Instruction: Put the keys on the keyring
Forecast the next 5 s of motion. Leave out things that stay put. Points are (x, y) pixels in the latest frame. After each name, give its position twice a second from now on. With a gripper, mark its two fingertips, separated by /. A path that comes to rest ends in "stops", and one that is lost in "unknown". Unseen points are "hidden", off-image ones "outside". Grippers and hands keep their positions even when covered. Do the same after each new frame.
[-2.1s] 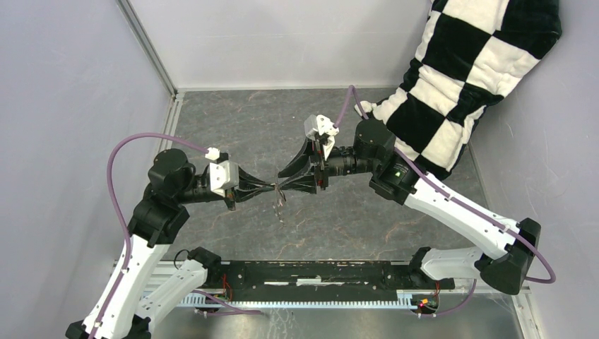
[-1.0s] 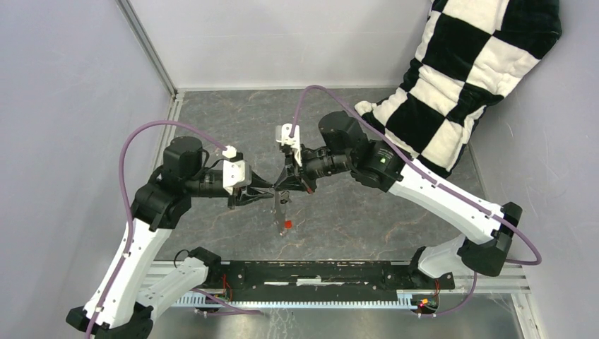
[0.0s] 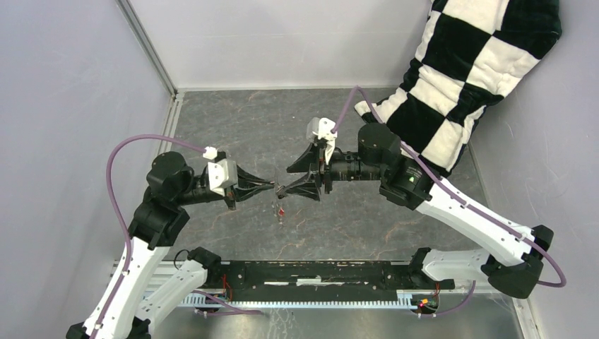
robot's left gripper: (275, 184)/(275, 184) (276, 182)/(276, 182) (276, 184)/(276, 184) (277, 185)/(277, 185) (277, 187)/(277, 187) (277, 187)/(277, 187) (277, 185)/(277, 191) (277, 183)/(277, 187) (275, 189)/(275, 189) (278, 180)/(278, 180) (281, 171)/(281, 171)
robot's right gripper: (284, 188)/(287, 170) (283, 191)/(285, 175) (283, 186)/(283, 184) (282, 191)/(282, 189) (282, 181)/(282, 172) (276, 185)/(275, 182) (278, 181)/(278, 181) (276, 182)/(276, 182) (274, 187)/(274, 184) (299, 180)/(302, 163) (288, 178)/(289, 170)

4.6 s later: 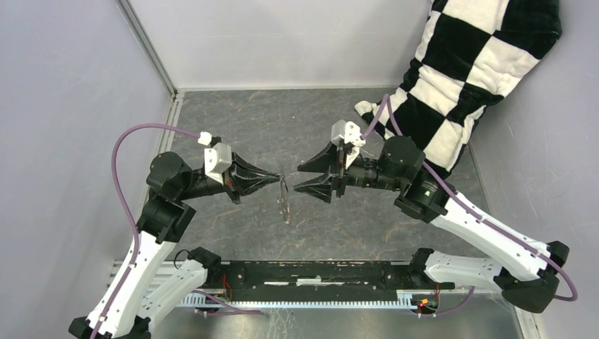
large flat metal keyring: (284, 197) (285, 195) (271, 203) (281, 206) (281, 205) (296, 205) (283, 211) (289, 205) (276, 190) (279, 178) (279, 178)
key with red tag: (286, 216) (283, 203) (275, 207) (257, 220) (272, 215) (318, 220) (278, 219) (293, 220) (257, 209) (256, 198) (256, 198)
key with black tag: (285, 185) (286, 184) (283, 188) (285, 193) (287, 193) (291, 192) (289, 198) (298, 194) (301, 175) (301, 160) (301, 158)
robot's left gripper: (279, 176)/(279, 176) (281, 173)/(281, 173) (282, 178)/(282, 178) (282, 182)/(282, 182) (282, 183)/(282, 183) (282, 184)/(282, 184) (281, 171)/(283, 195) (275, 167)/(282, 196) (253, 149)/(272, 169) (234, 149)/(255, 165) (210, 161)/(232, 167)
robot's right gripper: (294, 185)/(298, 167) (286, 179)/(287, 175) (280, 188)/(280, 187) (286, 190)/(285, 183) (285, 186)/(285, 180) (283, 183)/(283, 183) (287, 189)/(287, 189) (292, 185)/(292, 185) (294, 165)/(294, 165) (303, 151)/(323, 143) (379, 155)/(405, 152)

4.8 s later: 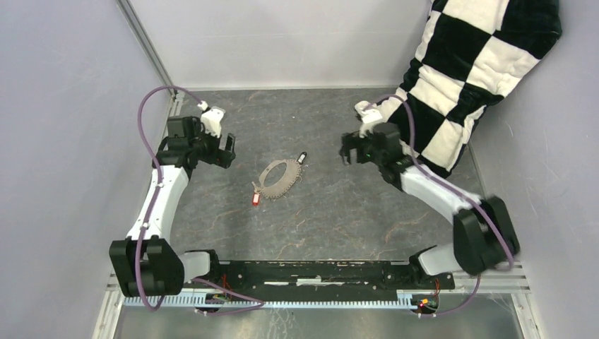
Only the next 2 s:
robot's left gripper: (211, 147)/(234, 155) (220, 170)/(240, 175) (218, 163)/(239, 168) (214, 161)/(235, 163) (219, 157)/(241, 159)
robot's right gripper: (342, 151)/(364, 144) (405, 181)/(432, 182) (408, 176)/(435, 179) (407, 169)/(435, 172) (408, 166)/(435, 169)

